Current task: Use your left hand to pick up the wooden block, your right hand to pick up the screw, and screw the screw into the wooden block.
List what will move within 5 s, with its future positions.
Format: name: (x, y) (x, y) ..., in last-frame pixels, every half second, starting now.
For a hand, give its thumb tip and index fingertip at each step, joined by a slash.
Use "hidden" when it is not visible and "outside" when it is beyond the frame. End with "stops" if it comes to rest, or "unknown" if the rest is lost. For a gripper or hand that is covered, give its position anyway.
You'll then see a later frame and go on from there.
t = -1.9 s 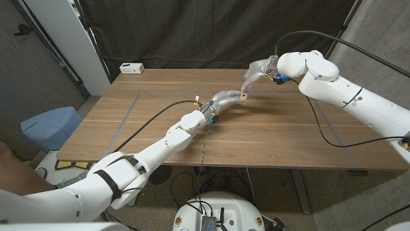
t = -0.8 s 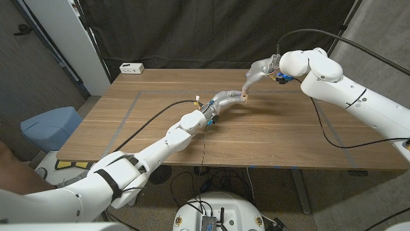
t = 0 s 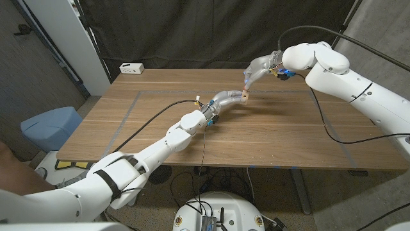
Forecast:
right robot hand: (245, 82)/(246, 89) (247, 83)/(247, 89) (247, 85)/(249, 90) (248, 85)/(249, 90) (248, 86)/(249, 91) (248, 86)/(249, 91) (248, 86)/(248, 91) (249, 87)/(248, 93) (251, 88)/(247, 93) stops

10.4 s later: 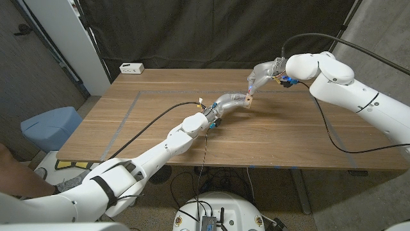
right robot hand: (250, 89)/(251, 94) (250, 89)/(250, 95) (251, 89)/(249, 95) (252, 90)/(249, 95) (253, 90)/(248, 94) (254, 89)/(247, 93) (255, 90)/(246, 91) stops

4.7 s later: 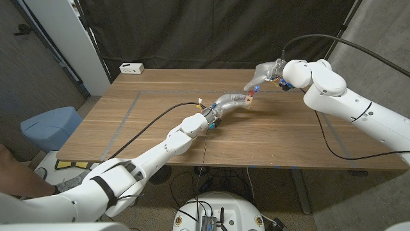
right robot hand: (256, 89)/(245, 90) (255, 85)/(245, 87) (252, 83)/(247, 88) (250, 81)/(249, 89) (249, 83)/(251, 91) (251, 85)/(252, 92) stops

